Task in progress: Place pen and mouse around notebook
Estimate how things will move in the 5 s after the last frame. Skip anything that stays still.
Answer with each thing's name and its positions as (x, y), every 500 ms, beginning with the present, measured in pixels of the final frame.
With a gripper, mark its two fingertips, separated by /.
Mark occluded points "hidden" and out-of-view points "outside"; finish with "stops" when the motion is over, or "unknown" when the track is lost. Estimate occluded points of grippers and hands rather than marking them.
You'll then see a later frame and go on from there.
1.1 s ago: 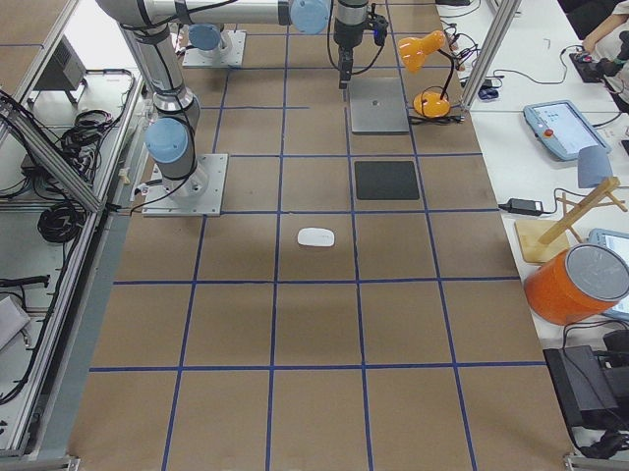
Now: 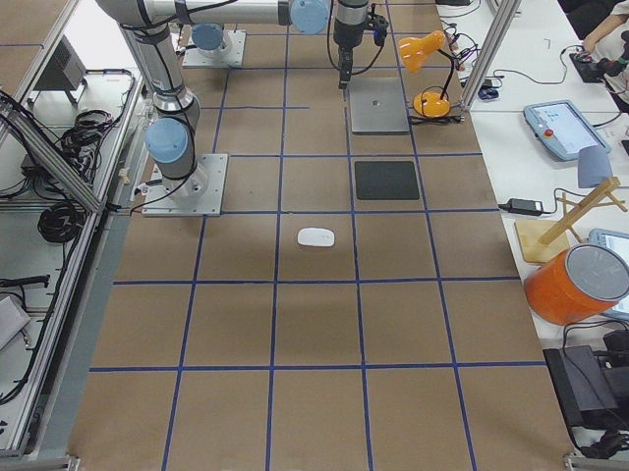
white computer mouse: (316, 236) (316, 236) (316, 236) (316, 236) (316, 236) (316, 236) (316, 236) (316, 237) (319, 238) (332, 237) (367, 196)
pink pen: hidden hidden hidden (318, 17) (318, 17) (318, 17) (318, 17) (322, 16) (330, 14) (340, 20) (343, 47)
robot's left gripper: outside outside outside/(329, 0) outside/(324, 7) (322, 7)/(324, 17) (322, 14)/(324, 22) (323, 15)/(324, 21) (324, 17)/(324, 19) (332, 10)/(333, 12) (344, 19)/(346, 21) (349, 41)/(352, 43)
robot's right gripper: (342, 68)/(342, 88) (342, 71)/(344, 91) (347, 110)/(352, 132) (341, 173)/(346, 197) (328, 207)/(330, 232) (321, 221)/(324, 245) (318, 223)/(320, 247) (316, 225)/(318, 250) (317, 230)/(318, 250) (333, 231)/(335, 247) (373, 188)/(375, 204)

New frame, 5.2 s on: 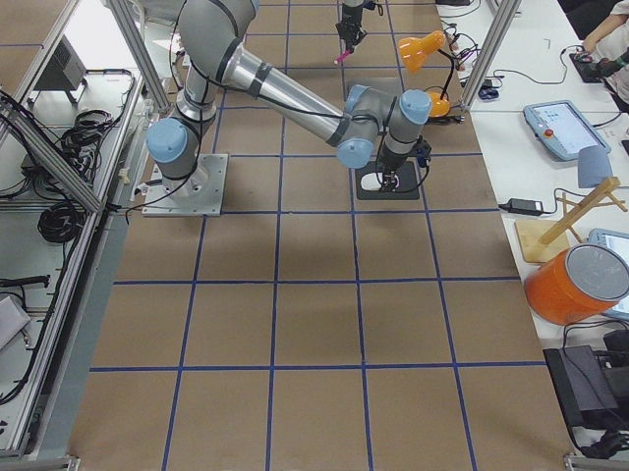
white computer mouse: (379, 182) (376, 170) stops
pink pen: (344, 56) (337, 76) hidden hidden hidden hidden (324, 106) stops
robot's left gripper: (348, 50)/(351, 52) (338, 73)/(342, 74) (335, 88)/(339, 89) (330, 97)/(334, 98) (327, 98)/(331, 99) (324, 100)/(328, 101) (321, 89)/(339, 95) (337, 62)/(353, 71) (352, 30)/(360, 40) outside/(352, 7) outside
robot's right gripper: (379, 177)/(382, 192) (377, 162)/(378, 175) (379, 163)/(380, 176) (380, 166)/(381, 179) (381, 162)/(382, 181) (393, 147)/(395, 168) (381, 95)/(384, 116) (352, 63)/(356, 82) (339, 62)/(343, 82) (333, 72)/(334, 92) (332, 74)/(333, 94)

